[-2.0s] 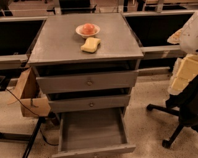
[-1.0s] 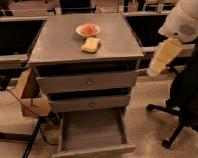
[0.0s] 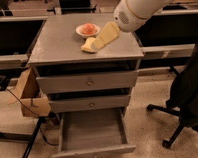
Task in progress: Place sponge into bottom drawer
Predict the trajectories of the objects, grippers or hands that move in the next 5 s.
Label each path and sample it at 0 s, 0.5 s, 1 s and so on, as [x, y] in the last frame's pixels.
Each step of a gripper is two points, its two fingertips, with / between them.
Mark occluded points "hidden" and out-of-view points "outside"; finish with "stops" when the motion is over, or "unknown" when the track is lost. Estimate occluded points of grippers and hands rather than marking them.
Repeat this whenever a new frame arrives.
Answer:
robot gripper with yellow fingers: [93, 48]/[127, 20] [92, 46]/[130, 19] [93, 44]/[131, 19] [80, 40]/[124, 23] [77, 37]/[123, 24] [78, 35]/[125, 24] [75, 36]/[123, 27] [77, 38]/[119, 31] [77, 39]/[117, 34] [78, 39]/[116, 35] [78, 40]/[115, 37]

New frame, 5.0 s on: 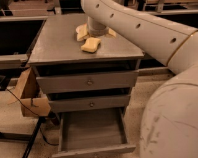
yellow sponge: [91, 45] [91, 45] [91, 45] [91, 45] [91, 45] [91, 45] [91, 45] [89, 45] [92, 42] [98, 40] [105, 50]
robot gripper with yellow fingers: [78, 40]/[115, 37] [76, 41]/[112, 39] [73, 43]/[109, 40] [69, 46]/[105, 43] [68, 48]/[103, 45] [71, 48]/[102, 47] [80, 48]/[101, 48] [80, 48]/[97, 47] [84, 45]/[99, 44] [90, 43]/[106, 41] [97, 53]/[112, 49]

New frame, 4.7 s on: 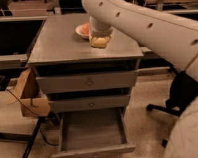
yellow sponge: [100, 40] [108, 55] [117, 70] [121, 81] [117, 84] [112, 92] [106, 100] [103, 106] [103, 109] [104, 112] [104, 114]
robot gripper with yellow fingers: [92, 43]/[109, 40] [100, 58]/[114, 53] [108, 73]/[120, 66] [113, 83]/[122, 75] [109, 86]/[117, 77] [103, 94]/[111, 85] [98, 101]/[106, 93] [95, 108]/[102, 99] [96, 110]/[103, 103] [96, 112]/[104, 106] [95, 113]/[104, 108]

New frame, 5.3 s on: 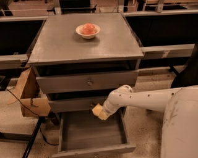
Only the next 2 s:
yellow sponge: [103, 115] [101, 121] [99, 125] [98, 129] [97, 132]
robot gripper with yellow fingers: [95, 114]/[104, 110] [93, 120]/[102, 116] [92, 125]/[101, 121] [90, 128]/[99, 125] [89, 132]/[98, 128]

